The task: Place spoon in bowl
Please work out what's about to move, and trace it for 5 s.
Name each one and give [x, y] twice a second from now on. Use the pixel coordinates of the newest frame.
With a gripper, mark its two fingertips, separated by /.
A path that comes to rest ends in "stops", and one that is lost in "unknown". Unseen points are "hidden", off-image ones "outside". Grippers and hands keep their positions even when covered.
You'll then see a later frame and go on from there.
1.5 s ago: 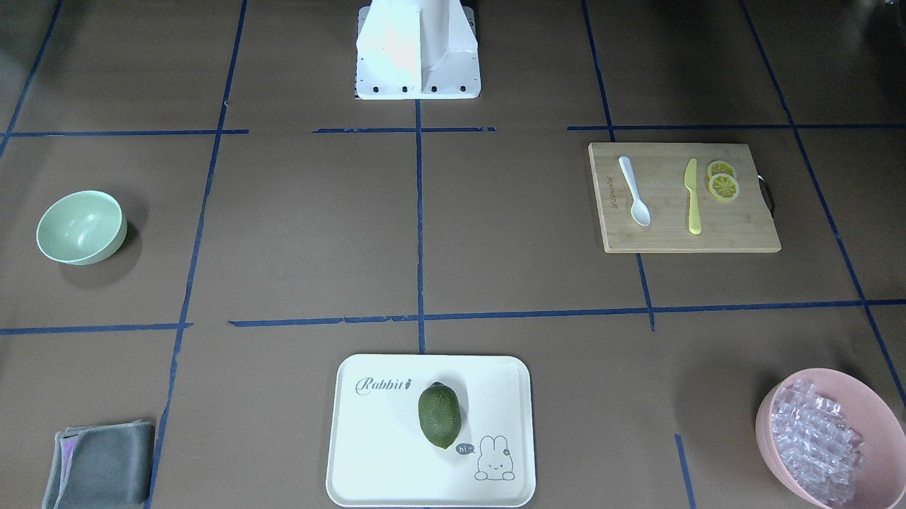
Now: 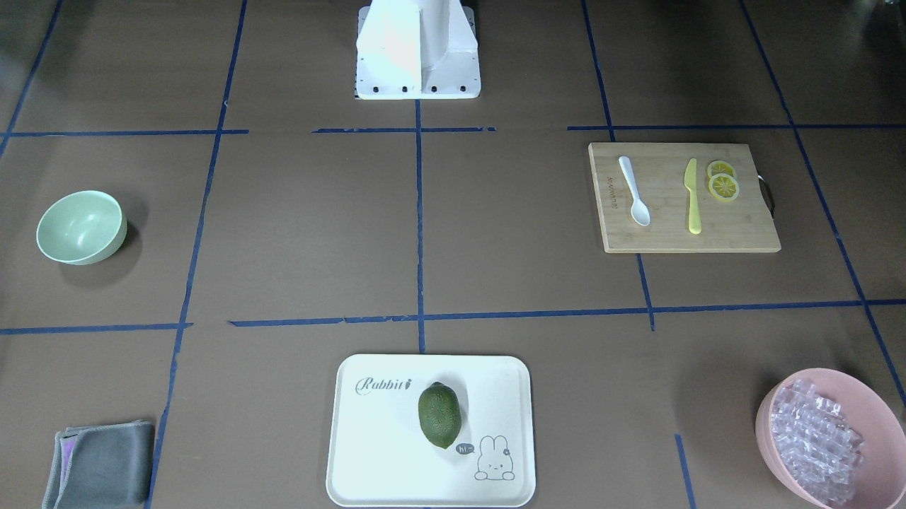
mint green bowl: [81, 228] [81, 228] [81, 228] [81, 228] [82, 228] [83, 228] [108, 214] [168, 198] [286, 190] [398, 183] [407, 190]
robot's right gripper: outside outside outside [33, 224]/outside [61, 228]/[14, 230] [60, 233]/[38, 235] [66, 224]/[65, 224] [142, 206]/[140, 207] [271, 187]/[269, 187] [367, 185]/[365, 185] [390, 197]/[388, 197]

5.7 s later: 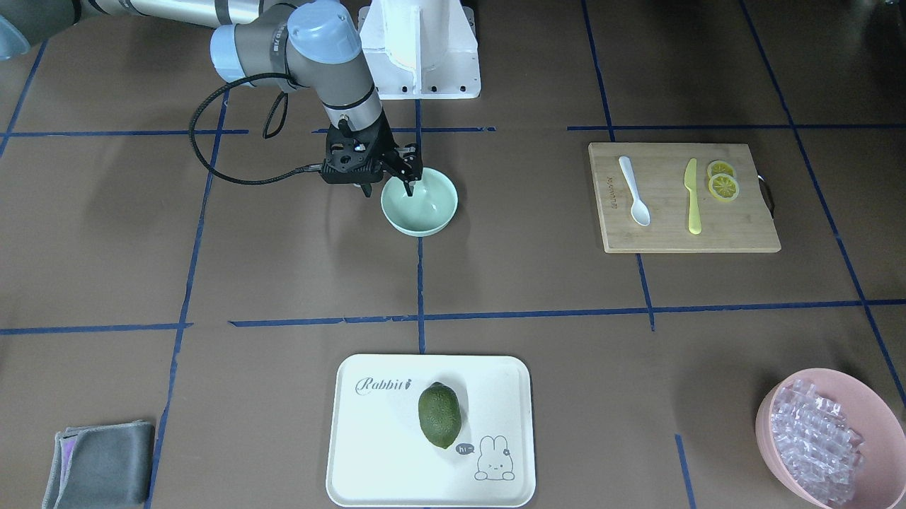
robot's left gripper: outside outside [847, 152]/[795, 151] [734, 170]/[687, 176] [675, 175]/[631, 183] [661, 190]/[618, 197] [657, 193]/[615, 199] [657, 192]/[615, 199] [657, 193]/[616, 200] [652, 193]/[616, 198] [638, 196]/[627, 198]
robot's right gripper: [408, 192]/[372, 194] [389, 193]/[338, 193] [329, 205]/[272, 209] [230, 216]/[167, 225] [148, 220]/[81, 233] [134, 220]/[67, 232] stops

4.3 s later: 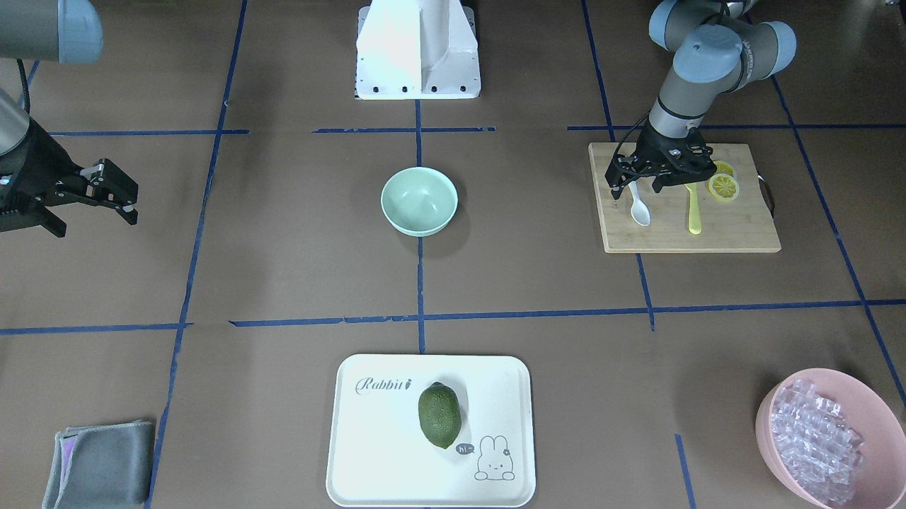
white plastic spoon: [634, 192] [631, 184] [629, 175] [589, 175] [509, 183] [430, 191] [409, 195] [416, 196] stops
robot's left gripper: [655, 192]/[614, 198] [642, 196]/[623, 199] [631, 187]/[624, 188] [602, 157]/[594, 158] [506, 162]/[498, 163] [409, 183]/[401, 184] [411, 188]/[403, 189] [419, 181]/[411, 182] [439, 171]/[400, 176] [516, 150]/[464, 152] [659, 173]/[603, 170]
robot's right gripper: [134, 220]/[67, 232] [133, 220]/[66, 232] [133, 220]/[66, 232] [128, 221]/[61, 233] [115, 221]/[47, 231] [113, 222]/[45, 231] [112, 222]/[44, 231] [112, 222]/[44, 231] [111, 223]/[43, 232] [73, 219]/[5, 230] outside

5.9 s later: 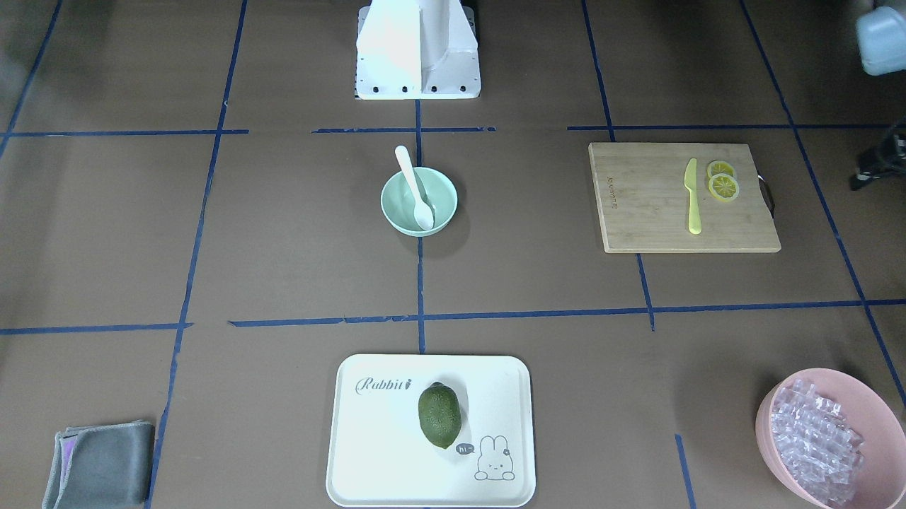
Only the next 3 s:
robot's left gripper: outside/[853, 186] outside outside outside stops

